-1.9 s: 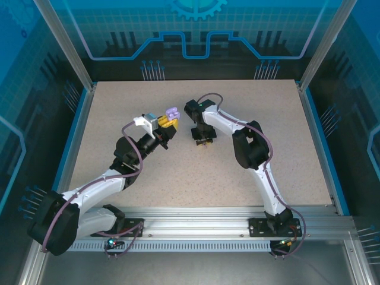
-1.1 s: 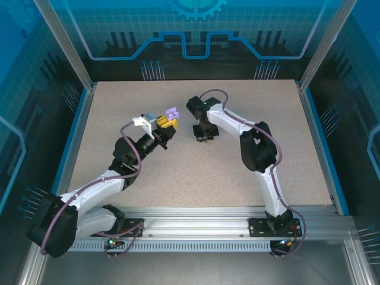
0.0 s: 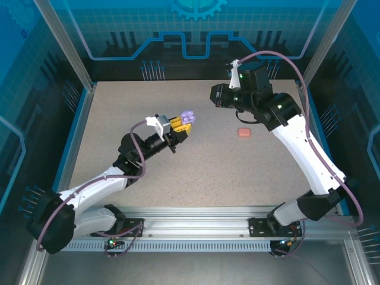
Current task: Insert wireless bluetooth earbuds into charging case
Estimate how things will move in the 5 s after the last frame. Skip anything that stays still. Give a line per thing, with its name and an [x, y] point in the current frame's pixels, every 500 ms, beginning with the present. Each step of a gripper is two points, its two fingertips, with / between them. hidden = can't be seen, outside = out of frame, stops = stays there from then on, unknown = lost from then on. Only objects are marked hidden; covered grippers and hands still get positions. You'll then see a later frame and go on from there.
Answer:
purple charging case: [188, 118] [198, 111] [199, 108] [199, 108] [199, 107] [200, 107] [201, 108] [202, 110] [205, 115] [206, 117] [206, 120]
purple earbud: hidden hidden hidden hidden hidden hidden hidden [205, 110] [208, 115] [208, 117] hidden
robot's left gripper: [186, 118]/[188, 121] [196, 111]/[198, 114] [198, 108]/[201, 111] [198, 108]/[201, 111] [199, 108]/[202, 111] [199, 108]/[202, 111] [199, 108]/[202, 111] [200, 110]/[203, 113] [203, 115]/[205, 118] [203, 116]/[206, 120] [205, 118]/[207, 122]
robot's right gripper: [214, 89]/[216, 90] [212, 91]/[215, 92] [206, 98]/[209, 98] [205, 98]/[207, 99] [203, 98]/[206, 99] [203, 100]/[206, 101] [201, 94]/[212, 97] [215, 85]/[227, 88] [204, 89]/[214, 90] [202, 99]/[205, 99] [203, 106]/[205, 106]

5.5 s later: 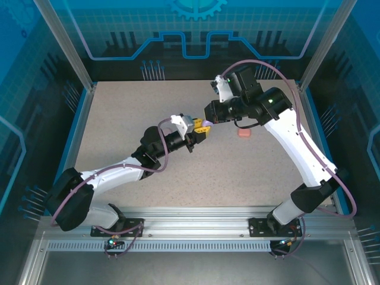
purple charging case: [207, 123] [207, 121] [207, 132] hidden [207, 134] stops
robot's left gripper: [205, 120]/[208, 123] [204, 119]/[206, 122] [205, 133]/[208, 134] [207, 130]/[210, 129] [208, 133]/[210, 132] [201, 135]/[209, 132] [189, 130]/[206, 126] [174, 102]/[195, 104] [142, 116]/[166, 124] [119, 143]/[141, 144] [123, 138]/[144, 139]
robot's right gripper: [207, 113]/[208, 113] [223, 103]/[230, 105] [234, 134]/[247, 138] [239, 134]/[253, 139] [241, 133]/[254, 138] [241, 133]/[254, 138] [238, 128]/[259, 136] [246, 125]/[269, 131] [256, 122]/[280, 128] [255, 134]/[278, 135] [252, 136]/[273, 136]

